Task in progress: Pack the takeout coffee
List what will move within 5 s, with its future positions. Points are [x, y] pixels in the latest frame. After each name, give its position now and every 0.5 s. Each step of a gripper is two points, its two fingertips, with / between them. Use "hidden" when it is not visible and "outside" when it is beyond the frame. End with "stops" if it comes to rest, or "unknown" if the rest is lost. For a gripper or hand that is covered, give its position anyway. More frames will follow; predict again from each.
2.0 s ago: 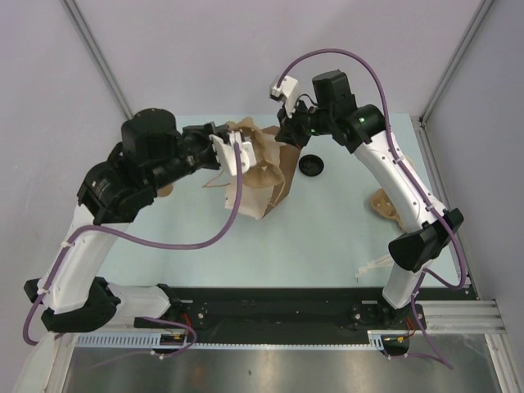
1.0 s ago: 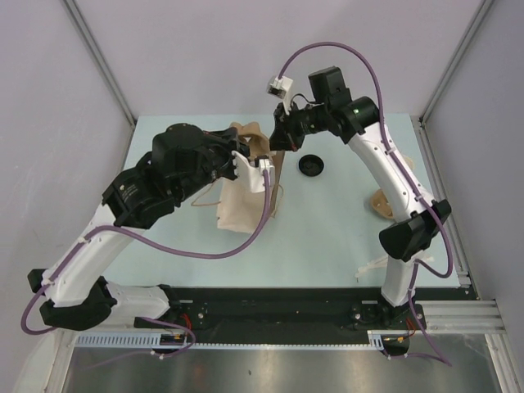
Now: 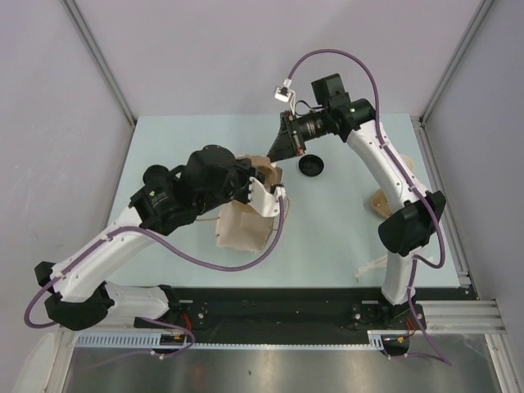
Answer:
brown paper bag: [250, 204] [251, 195] [253, 197] [254, 201] [257, 205] [261, 209] [260, 207] [255, 208] [256, 208] [258, 207] [262, 208]
pulp cup carrier: [257, 186] [255, 196] [257, 206] [257, 216] [259, 219] [262, 218] [261, 217] [261, 216] [261, 216] [263, 216] [266, 217]
robot's left gripper: [250, 162]/[250, 162] [250, 169]/[250, 169] [256, 175]/[256, 175] [259, 195]/[259, 195] [258, 190]/[258, 190] [260, 192]/[260, 192] [256, 184]/[256, 190] [258, 172]/[257, 188] [263, 163]/[262, 185] [169, 82]/[197, 108] [127, 155]/[153, 155]
robot's right gripper: [265, 161]/[265, 161] [266, 153]/[266, 153] [266, 153]/[266, 153] [267, 156]/[267, 156] [268, 163]/[268, 163] [269, 163]/[269, 163] [269, 160]/[269, 160] [270, 157]/[270, 157] [272, 157]/[272, 157] [278, 160]/[278, 160] [280, 163]/[280, 163]

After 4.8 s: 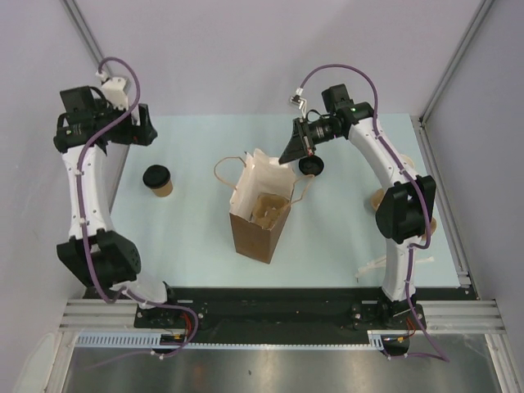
robot's left gripper: [128, 129]/[156, 133] [133, 170]/[157, 168] [143, 175]/[165, 173] [144, 175]/[166, 173] [145, 175]/[167, 173] [144, 175]/[166, 173] [141, 176]/[164, 175] [142, 175]/[165, 174] [142, 175]/[165, 174] [144, 177]/[165, 176] [146, 179]/[166, 178]

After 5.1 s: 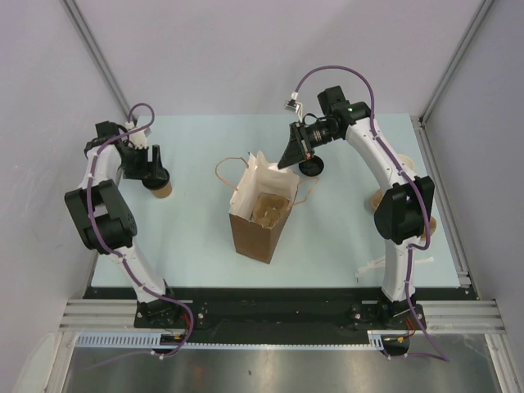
brown paper bag: [262, 208] [260, 208] [260, 208] [259, 211] [258, 214] [258, 208] [259, 206] [260, 205] [260, 204] [256, 220] [253, 230]
pulp cup carrier: [267, 217] [266, 218] [266, 218] hidden hidden hidden hidden hidden [264, 219] [262, 225] [261, 227]
coffee cup with black lid: [158, 183] [153, 166] [208, 121] hidden hidden hidden hidden hidden hidden hidden [253, 223]
robot's left gripper: [147, 178]/[166, 178] [141, 160]/[161, 162] [195, 109]/[215, 134] [260, 172]/[267, 200] [257, 191]/[263, 216] [250, 185]/[256, 209] [250, 188]/[255, 213] [249, 193]/[252, 219] [246, 198]/[250, 225] [243, 209]/[247, 235] [250, 212]/[254, 239]
robot's right gripper: [278, 168]/[278, 168] [278, 169]/[281, 167] [277, 166]/[279, 164] [275, 168]/[275, 168] [282, 173]/[282, 173] [295, 202]/[297, 200] [294, 168]/[301, 157] [270, 179]/[273, 162] [273, 177]/[273, 177] [273, 193]/[273, 193] [268, 197]/[268, 197]

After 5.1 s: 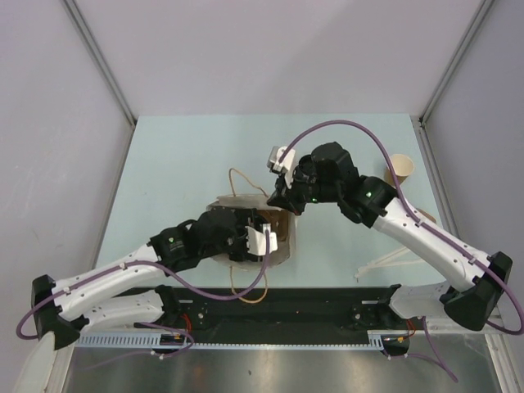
brown paper bag: [252, 231] [250, 241] [251, 242] [251, 244] [251, 249] [251, 250] [256, 243] [264, 218] [262, 210] stops
pulp cup carrier: [261, 227] [258, 234] [257, 237] [257, 237] [255, 238] [255, 238] [258, 235] [260, 230] [260, 223] stops
coffee cup with black lid: [253, 223] [254, 234] [259, 236] [263, 237] [267, 241] [268, 243] [276, 237] [277, 227] [276, 220] stops
robot's left gripper: [252, 216]/[255, 243] [249, 230]/[251, 256] [256, 225]/[259, 250] [260, 227]/[262, 253] [265, 230]/[266, 257] [267, 235]/[266, 261] [270, 228]/[271, 254] [274, 219]/[275, 244] [277, 215]/[279, 239] [280, 214]/[281, 237] [272, 210]/[276, 236]
robot's right gripper: [268, 202]/[268, 202] [272, 220]/[272, 220] [270, 222]/[270, 222] [270, 222]/[270, 222] [269, 223]/[269, 223] [270, 224]/[270, 224] [274, 216]/[274, 216] [279, 193]/[279, 193] [278, 183]/[278, 183] [278, 178]/[278, 178] [277, 179]/[277, 179]

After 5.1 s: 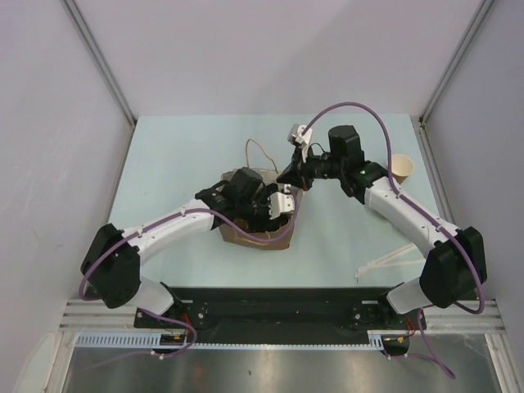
robot's left gripper: [272, 209]/[275, 235] [273, 201]/[277, 229] [273, 192]/[278, 221] [263, 176]/[272, 207] [231, 135]/[250, 163] [197, 124]/[222, 144] [184, 126]/[209, 140] [189, 145]/[212, 157] [193, 147]/[215, 157] [193, 148]/[216, 158] [191, 145]/[214, 156]
robot's right gripper: [277, 179]/[277, 179] [276, 180]/[276, 180] [276, 180]/[276, 180] [277, 180]/[277, 180] [275, 178]/[276, 175] [271, 169]/[279, 147] [343, 179]/[356, 155] [385, 267]/[388, 259] [413, 270]/[416, 262] [412, 267]/[413, 259] [411, 265]/[411, 265]

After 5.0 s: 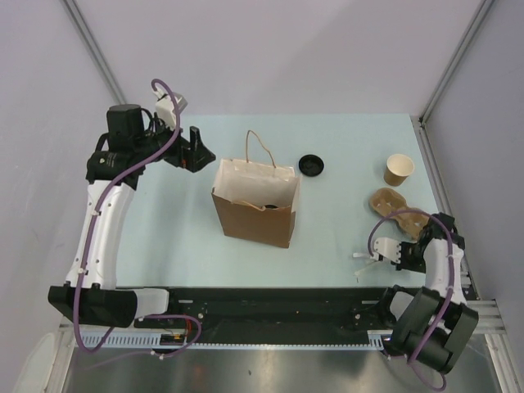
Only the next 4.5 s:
white wrapped straw: [391, 258] [378, 204] [321, 156] [261, 126] [250, 136] [250, 140] [247, 171] [262, 196] [266, 210] [266, 210]
robot's left gripper: [191, 145]/[214, 156] [192, 145]/[214, 156] [191, 148]/[213, 158] [211, 120]/[225, 149] [251, 116]/[259, 133] [262, 134]/[262, 134] [257, 166]/[257, 166] [254, 180]/[257, 190] [230, 124]/[243, 148] [156, 146]/[181, 156]
robot's right gripper: [411, 265]/[411, 265] [397, 209]/[397, 209] [310, 145]/[310, 145] [260, 153]/[260, 153] [252, 164]/[252, 164] [270, 161]/[279, 140] [315, 155]/[329, 132] [319, 160]/[333, 139] [332, 150]/[349, 133] [360, 163]/[381, 155]

